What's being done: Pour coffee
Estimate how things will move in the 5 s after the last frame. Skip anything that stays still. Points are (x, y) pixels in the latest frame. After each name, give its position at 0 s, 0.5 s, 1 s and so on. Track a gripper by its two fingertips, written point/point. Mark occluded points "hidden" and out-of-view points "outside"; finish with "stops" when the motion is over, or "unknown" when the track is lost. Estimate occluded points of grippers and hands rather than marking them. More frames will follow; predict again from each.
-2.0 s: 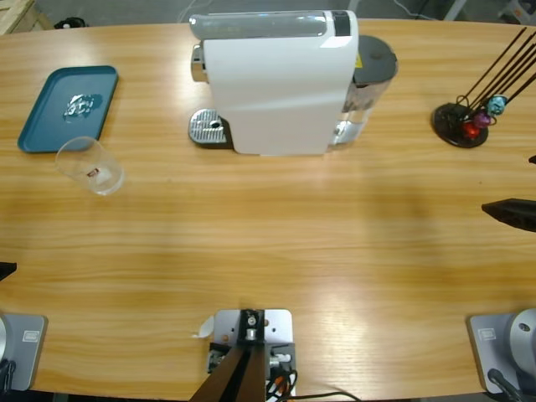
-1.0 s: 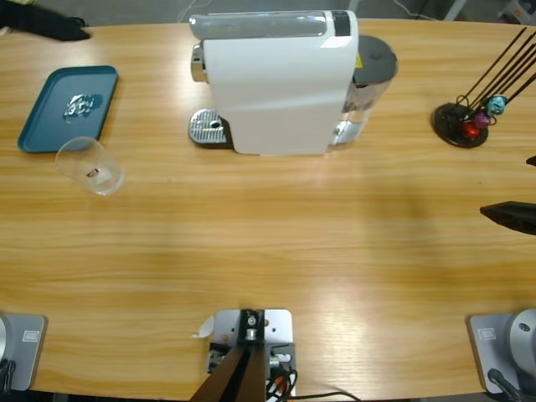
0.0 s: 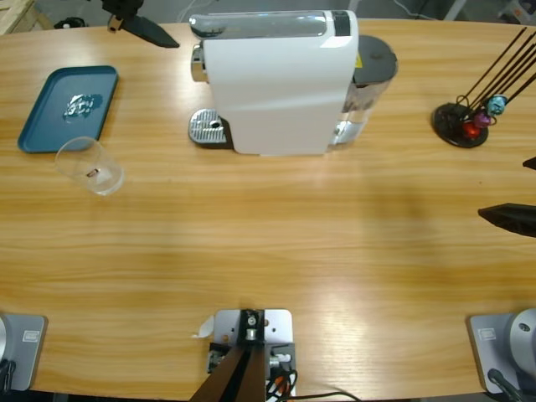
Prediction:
silver coffee machine lever: (258, 25) (258, 25) (259, 25) (260, 24) (295, 10) (317, 5) stops
robot's left gripper: (162, 30)/outside (187, 3)/(187, 3) (187, 2)/(187, 2) outside outside outside (108, 58)/(122, 123) (100, 63)/(112, 129) (105, 67)/(119, 132) stops
robot's right gripper: (508, 206)/outside (508, 206)/outside (510, 204)/outside (510, 204)/outside (509, 204)/outside (514, 193)/outside outside (504, 107)/outside (500, 109)/outside (491, 109)/(526, 114) (501, 109)/(518, 112)

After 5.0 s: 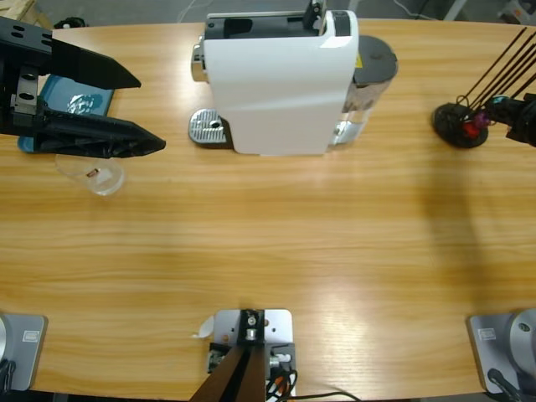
teal coffee capsule: (497, 105) (497, 105) (497, 105) (497, 105) hidden hidden hidden (264, 11) (204, 14) (228, 9) (229, 17)
robot's left gripper: (108, 68)/(122, 133) (108, 70)/(122, 134) (111, 78)/(125, 141) (112, 87)/(126, 151) (113, 92)/(127, 156) (116, 99)/(129, 164) (102, 131)/(111, 200) outside outside outside outside
robot's right gripper: (501, 109)/(518, 112) (494, 110)/(516, 113) (505, 110)/(506, 110) (506, 109)/(506, 109) (534, 82)/(534, 82) outside outside outside (229, 8)/(230, 6) (248, 3)/(249, 1) (249, 12)/(250, 10)

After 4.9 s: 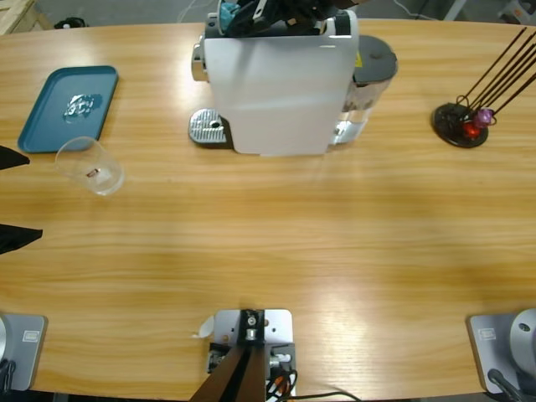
silver coffee machine lever: (321, 5) (321, 5) (321, 5) (321, 5) (319, 5) (309, 6) (269, 9) (256, 21) (257, 24) stops
robot's left gripper: outside outside outside outside/(1, 197) outside outside outside outside outside outside (8, 145)/(53, 175)
robot's right gripper: (249, 12)/(250, 10) (239, 42)/outside (214, 22)/outside (370, 48)/(370, 48) outside outside outside (213, 9)/(213, 9) (217, 26)/(217, 26) outside outside

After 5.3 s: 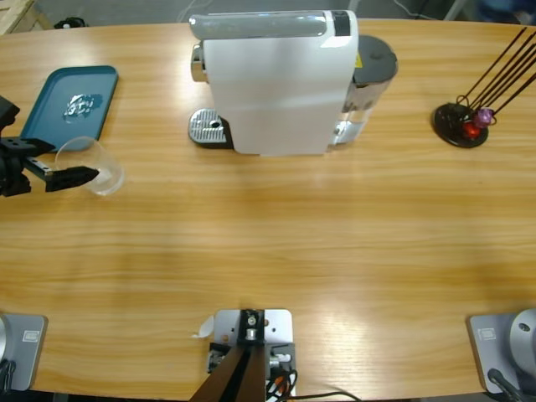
clear glass cup: (90, 166) (90, 166) (101, 153) (151, 99) (190, 109) (199, 110) stops
robot's left gripper: (37, 144)/(79, 171) (70, 157)/(84, 166) (73, 157)/(86, 167) (140, 82)/(148, 96) (182, 92)/(188, 105) (190, 87)/(199, 105) (188, 87)/(204, 122) (156, 86)/(174, 123) (88, 122)/(113, 162) stops

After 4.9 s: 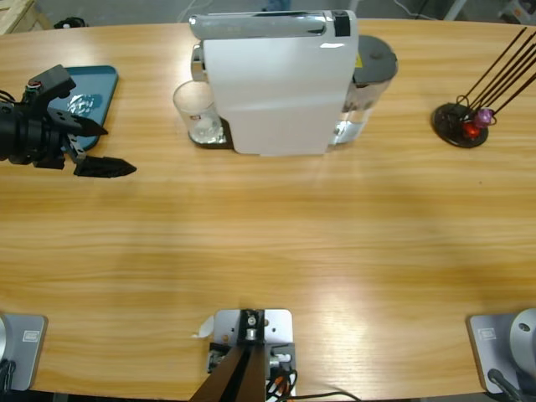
robot's left gripper: (91, 126)/(116, 164) (91, 126)/(116, 165) (92, 127)/(117, 166) (93, 128)/(118, 167) (92, 131)/(117, 169) (86, 124)/(111, 166) (85, 122)/(106, 169) (79, 120)/(100, 168) (80, 135)/(99, 185) (76, 101)/(99, 149) (80, 94)/(105, 135)
robot's right gripper: outside outside outside (353, 1)/(353, 1) outside (388, 70)/(451, 38) (396, 163)/(444, 124) (402, 178)/(445, 137) (406, 183)/(447, 141) stops

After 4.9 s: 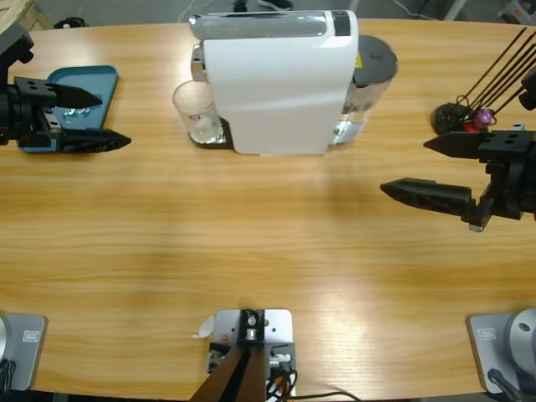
robot's left gripper: (80, 94)/(105, 135) (80, 94)/(106, 135) (81, 94)/(106, 135) (85, 95)/(107, 138) (87, 95)/(109, 141) (95, 96)/(115, 143) (105, 80)/(126, 131) (147, 78)/(162, 126) (159, 84)/(172, 129) (170, 77)/(182, 122) (178, 75)/(190, 118)
robot's right gripper: (407, 182)/(448, 141) (404, 183)/(446, 142) (404, 184)/(446, 143) (403, 185)/(444, 144) (400, 186)/(441, 146) (395, 189)/(436, 149) (387, 195)/(427, 154) (380, 200)/(420, 161) (379, 206)/(419, 166) (377, 208)/(417, 169) (375, 211)/(413, 172)

